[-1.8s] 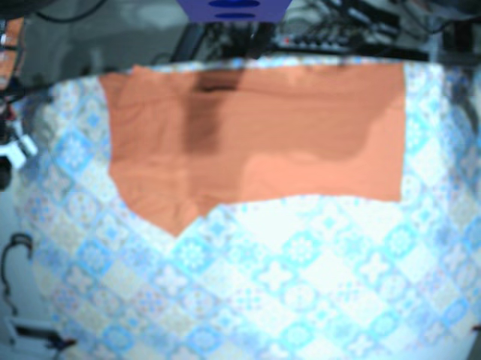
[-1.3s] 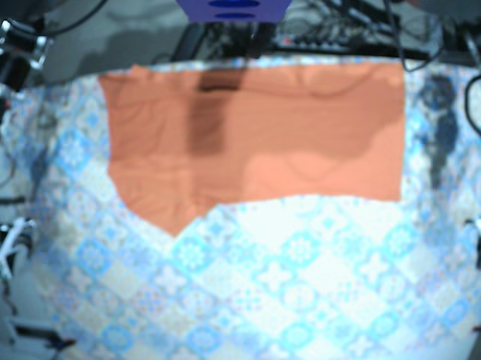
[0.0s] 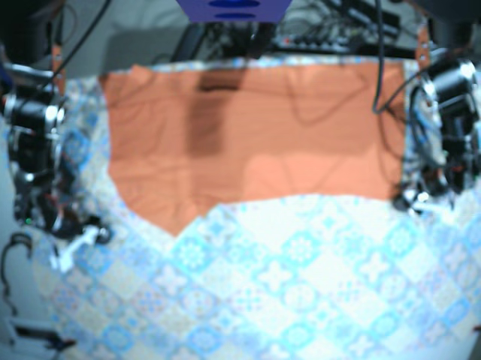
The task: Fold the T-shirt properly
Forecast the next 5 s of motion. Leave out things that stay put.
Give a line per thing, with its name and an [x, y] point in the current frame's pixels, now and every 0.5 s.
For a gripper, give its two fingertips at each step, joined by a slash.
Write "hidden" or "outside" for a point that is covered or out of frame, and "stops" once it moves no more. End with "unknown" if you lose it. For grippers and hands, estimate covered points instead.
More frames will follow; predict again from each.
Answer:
robot's left gripper: [403, 192]/[394, 203] [417, 200]/[407, 210] [410, 197]/[400, 207] [407, 190]/[398, 202] [390, 197]/[381, 208] [388, 198]/[386, 201] [393, 198]/[392, 198] stops
robot's right gripper: [114, 228]/[101, 225] [116, 218]/[103, 215] [115, 225]/[102, 222] [115, 221]/[102, 218] [115, 221]/[102, 218] [115, 220]/[102, 218] [129, 219]/[114, 216] [144, 225]/[128, 221] [161, 213]/[144, 211] [164, 209]/[146, 207] [163, 206]/[145, 206]

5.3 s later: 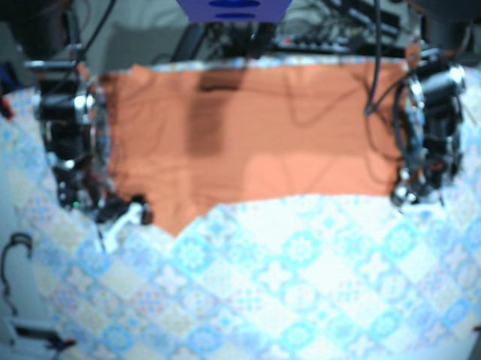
orange T-shirt: [250, 138] [250, 138] [250, 138] [250, 138] [250, 138] [250, 137] [250, 137] [249, 136] [249, 133] [253, 125] [251, 118]
robot's left gripper: [393, 198]/[392, 198] [393, 198]/[392, 198] [393, 198]/[392, 198] [393, 198]/[392, 198] [393, 198]/[392, 198] [393, 196]/[393, 197] [391, 199]/[391, 199] [389, 200]/[388, 200] [390, 183]/[389, 184] [395, 171]/[394, 171] [394, 156]/[394, 156]
robot's right gripper: [152, 209]/[134, 208] [150, 207]/[132, 206] [160, 207]/[142, 206] [161, 203]/[146, 201] [163, 198]/[160, 198] [164, 201]/[163, 201] [157, 208]/[156, 208] [147, 204]/[146, 205] [137, 187]/[136, 188] [124, 169]/[123, 170] [122, 155]/[121, 156]

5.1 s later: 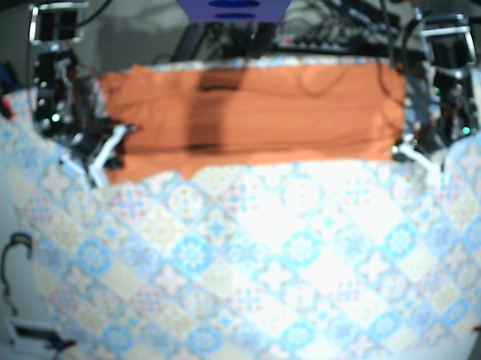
orange T-shirt: [251, 117] [250, 112] [251, 109] [253, 108] [253, 108] [254, 107] [255, 107] [256, 105] stops
robot's left gripper: [395, 152]/[394, 152] [398, 142]/[397, 142] [399, 135]/[398, 135] [399, 133]/[398, 133] [399, 133]/[398, 133] [399, 130]/[398, 130] [399, 125]/[398, 126] [405, 121]/[404, 121] [405, 119]/[404, 119] [411, 120]/[396, 121] [415, 120]/[398, 121]
robot's right gripper: [123, 155]/[122, 156] [114, 144]/[113, 145] [117, 130]/[116, 130] [123, 115]/[122, 115] [123, 109]/[123, 110] [124, 108]/[123, 108] [128, 101]/[127, 101] [128, 94]/[127, 95] [129, 90]/[125, 91] [138, 87]/[116, 95] [114, 94]/[89, 100]

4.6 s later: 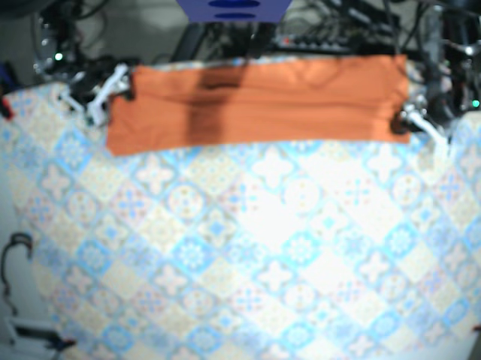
robot's left gripper: [411, 121]/[395, 121] [416, 119]/[399, 120] [425, 110]/[407, 110] [421, 107]/[394, 107] [405, 101]/[381, 102] [411, 86]/[386, 86] [428, 90]/[403, 90] [403, 92]/[379, 92] [421, 92]/[396, 92] [420, 90]/[398, 94] [406, 94]/[386, 99]
robot's right gripper: [134, 89]/[109, 97] [114, 94]/[89, 100] [115, 97]/[89, 104] [105, 107]/[79, 113] [69, 115]/[43, 117] [66, 115]/[40, 117] [70, 113]/[45, 115] stops

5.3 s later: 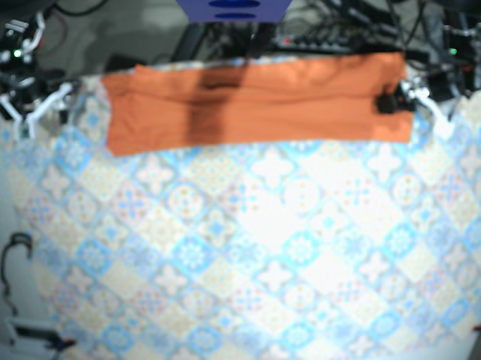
orange T-shirt: [259, 103] [259, 102] [259, 102] [239, 104] [219, 106] [207, 106] [203, 104] [203, 106] stops
robot's left gripper: [399, 95]/[378, 97] [393, 87]/[373, 89] [385, 81]/[377, 81] [365, 89]/[364, 89] [303, 98]/[302, 97] [246, 89]/[245, 88] [236, 86]/[235, 85] [241, 101]/[240, 100] [240, 105]/[240, 104] [237, 106]/[237, 105] [237, 108]/[236, 106]

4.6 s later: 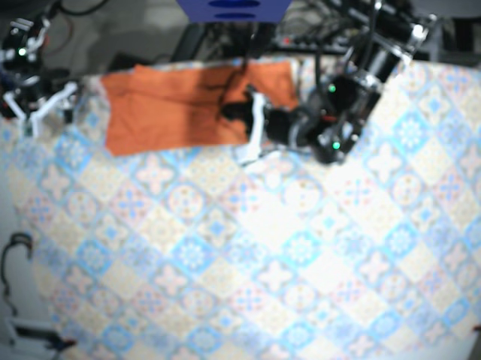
robot's left gripper: [237, 107]/[237, 105] [237, 109]/[236, 107] [231, 119]/[219, 95] [218, 119]/[205, 96] [200, 110]/[189, 85] [188, 114]/[180, 86] [225, 148]/[216, 119] [251, 115]/[250, 114] [233, 117]/[233, 116] [225, 123]/[225, 123] [199, 121]/[199, 120]
robot's right gripper: [74, 111]/[48, 113] [74, 111]/[48, 113] [81, 108]/[55, 109] [81, 108]/[54, 109] [84, 108]/[58, 110] [93, 111]/[66, 114] [98, 109]/[71, 111] stops

